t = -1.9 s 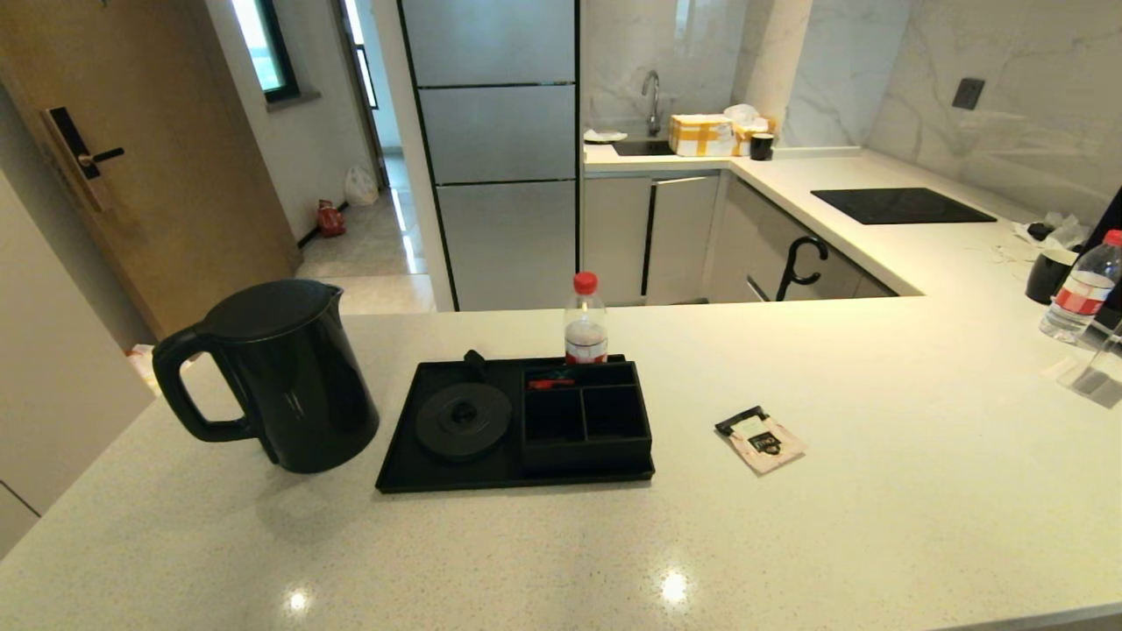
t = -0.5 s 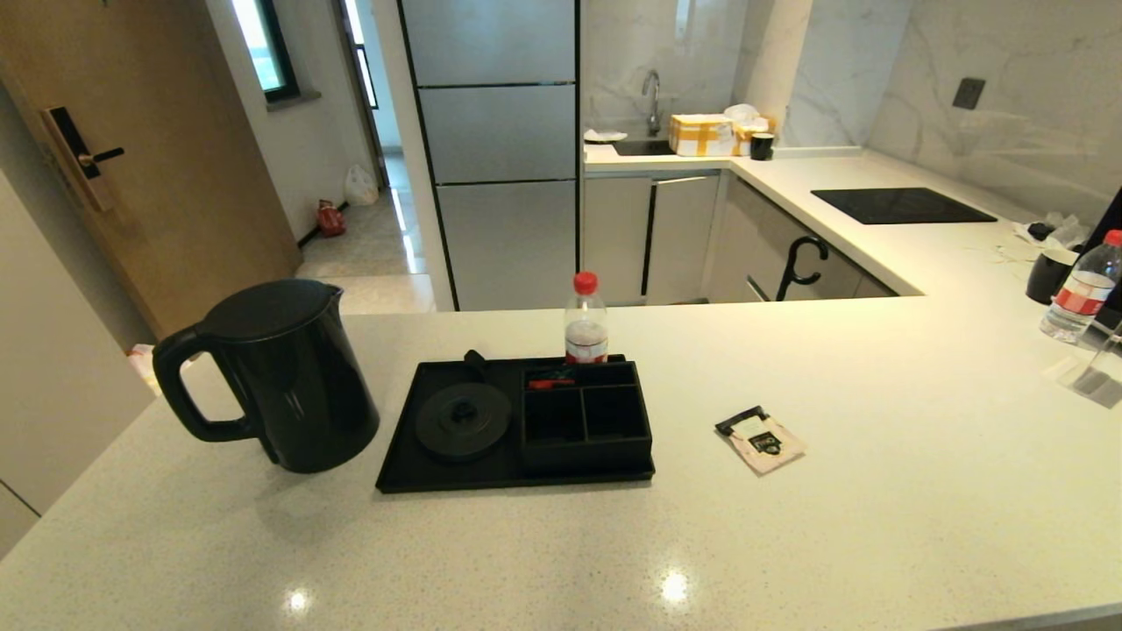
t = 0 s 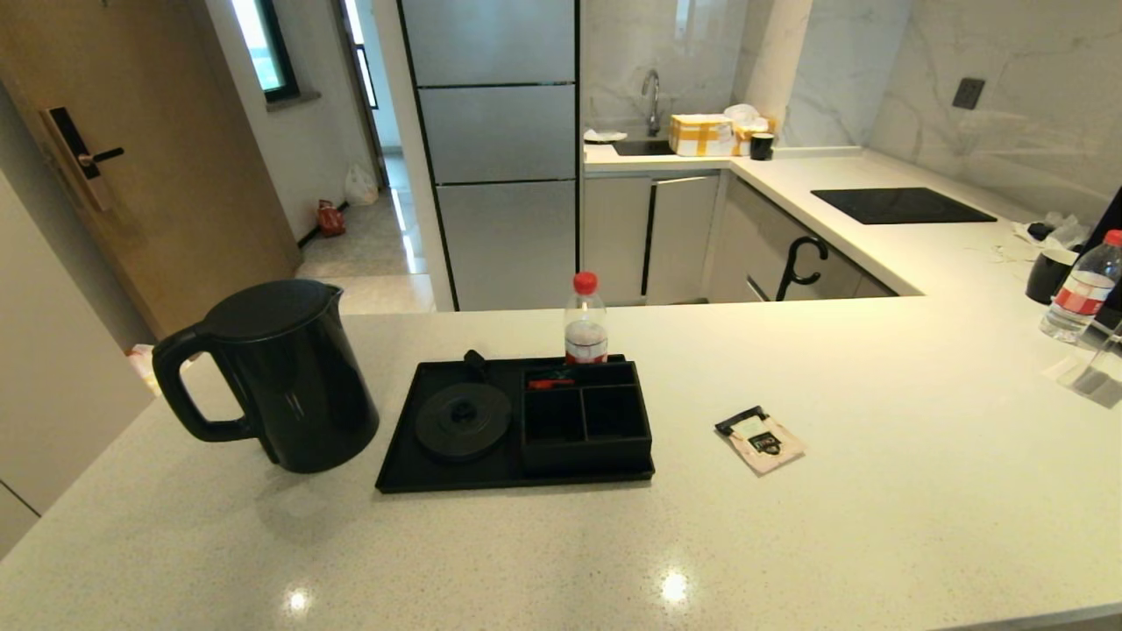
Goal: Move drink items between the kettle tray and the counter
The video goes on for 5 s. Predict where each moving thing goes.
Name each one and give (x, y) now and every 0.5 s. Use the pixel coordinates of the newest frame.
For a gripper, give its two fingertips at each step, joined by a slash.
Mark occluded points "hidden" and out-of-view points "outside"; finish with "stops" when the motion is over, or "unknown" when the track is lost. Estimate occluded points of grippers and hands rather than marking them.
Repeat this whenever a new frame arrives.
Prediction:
robot's left gripper: outside outside outside outside outside outside (86, 542)/(92, 542) (133, 502)/(139, 501) (152, 450)/(157, 449) (134, 441)/(190, 424) (123, 434)/(213, 406)

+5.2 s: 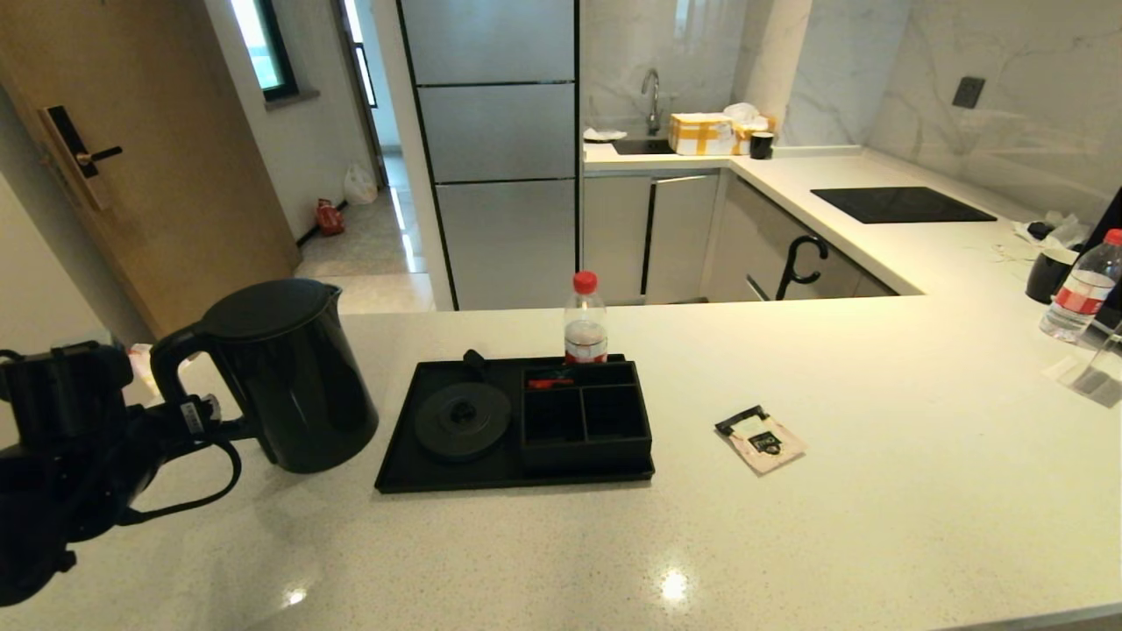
black electric kettle: (280, 375) (280, 375) (280, 375) (281, 375) (282, 373) (283, 373) (285, 369) (291, 345) (322, 328) (374, 329) (420, 331)
robot's left gripper: (119, 419)/(214, 391) (102, 406)/(207, 381) (107, 398)/(212, 375) (115, 386)/(219, 366) (122, 384)/(223, 366) (158, 376)/(200, 368) (175, 361)/(201, 357) (183, 324)/(206, 320) (208, 281)/(231, 276) (287, 264)/(308, 260) (323, 283)/(344, 280)

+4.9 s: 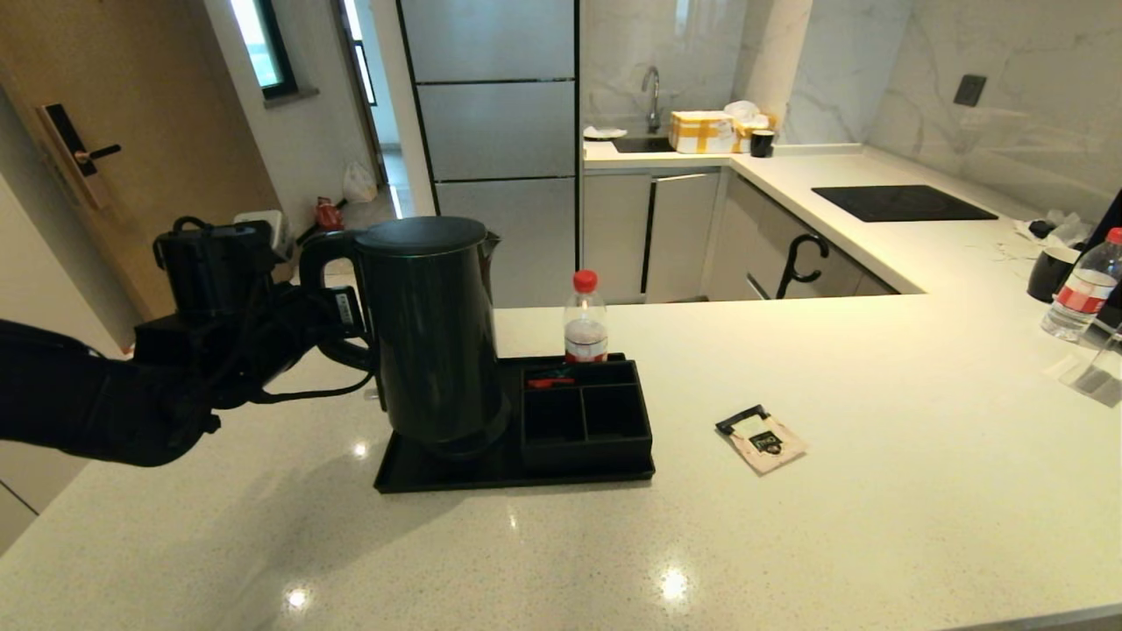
black electric kettle: (419, 330) (426, 344) (431, 352) stops
robot's left gripper: (322, 280)/(343, 278) (335, 295)/(355, 293) (345, 308)/(365, 307) (349, 312)/(367, 312) (355, 305)/(373, 306) (359, 302)/(376, 303) (362, 313)/(379, 314) (360, 319)/(378, 321) (360, 326)/(378, 328) (356, 327)/(374, 328) (340, 331)/(376, 334)

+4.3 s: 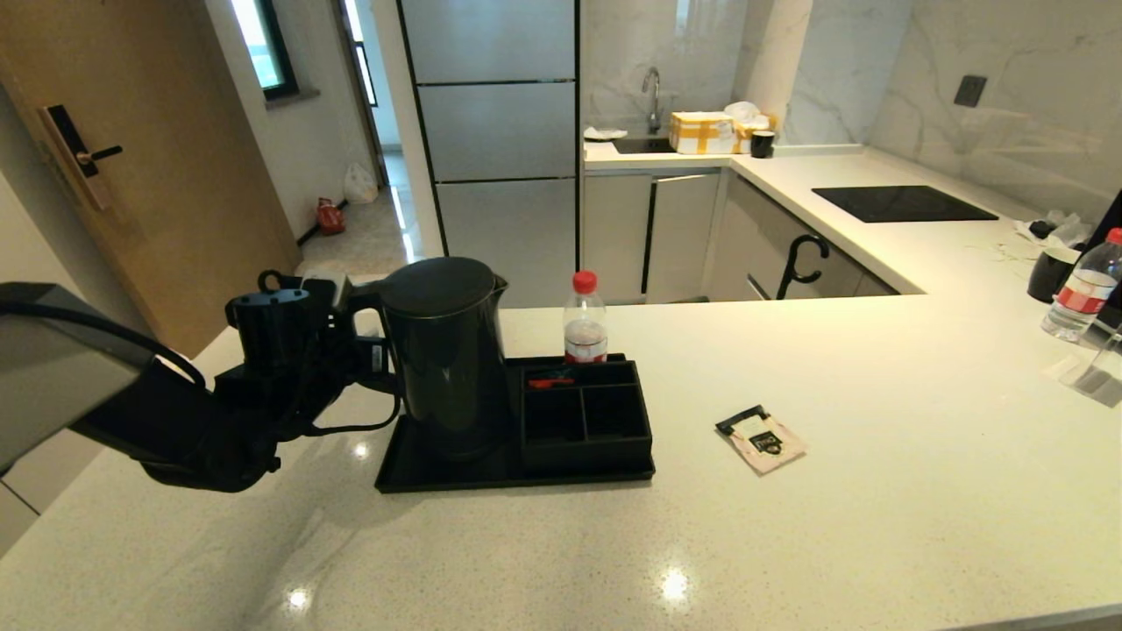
robot's left gripper: (360, 326)/(378, 327) (351, 328)/(369, 330) (332, 330)/(384, 334) (319, 327)/(389, 333) (302, 335)/(381, 342) (285, 337)/(371, 344) (243, 338)/(341, 345) (125, 343)/(254, 348) outside/(24, 417) outside outside

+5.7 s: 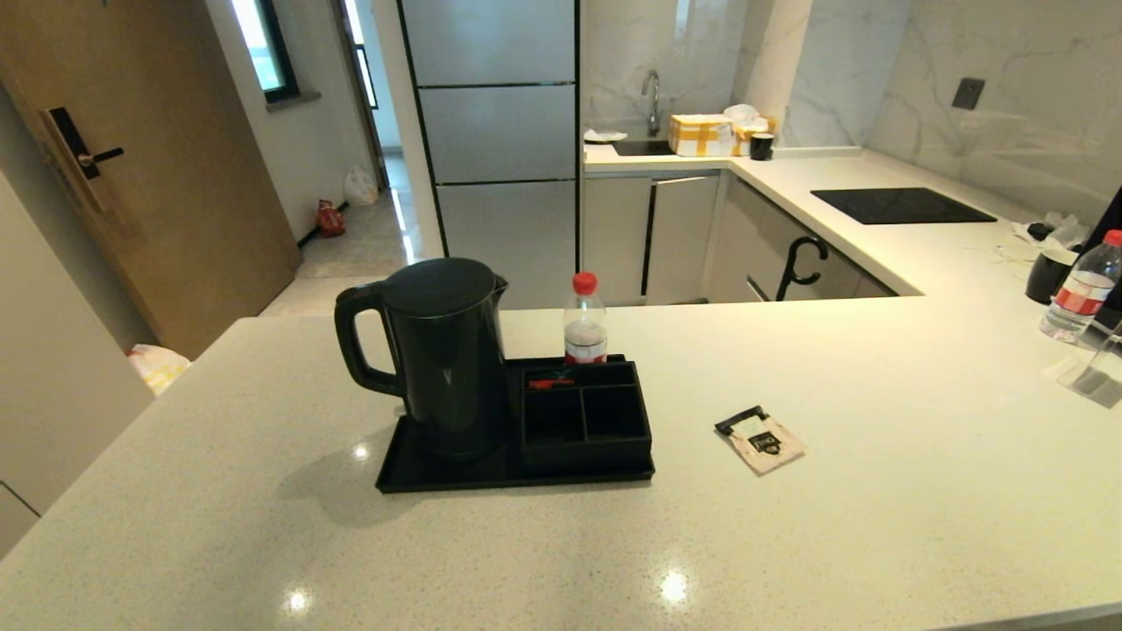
robot's right gripper: outside outside outside outside outside outside outside (979, 424)/(982, 425) (889, 407)/(891, 408) (829, 424)/(836, 426) (769, 426)/(817, 439)

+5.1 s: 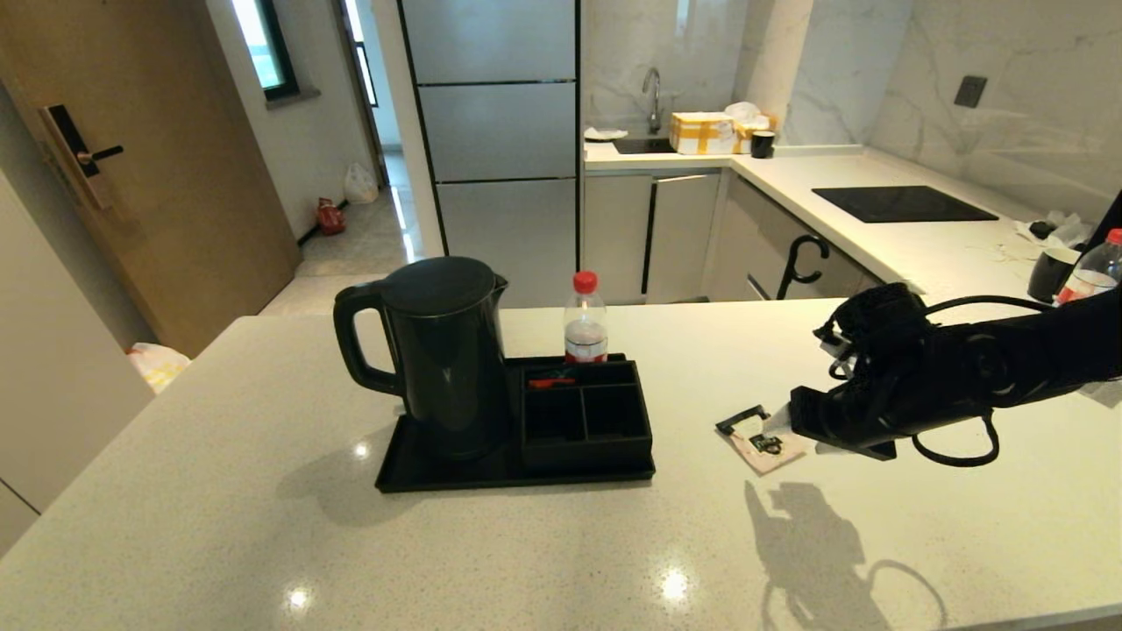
pink and black tea packet: (759, 440) (759, 440) (759, 440) (746, 436) (743, 432) (744, 426) (753, 420) (759, 420) (734, 416) (695, 409) (656, 402)
robot's right gripper: (766, 426)/(817, 440) (759, 431)/(825, 447) (748, 433)/(818, 450) (725, 416)/(793, 431) (723, 426)/(793, 430) (711, 424)/(781, 426) (731, 432)/(756, 433) (745, 431)/(747, 431) (752, 394)/(754, 394) (731, 384)/(734, 383) (672, 424)/(674, 422)

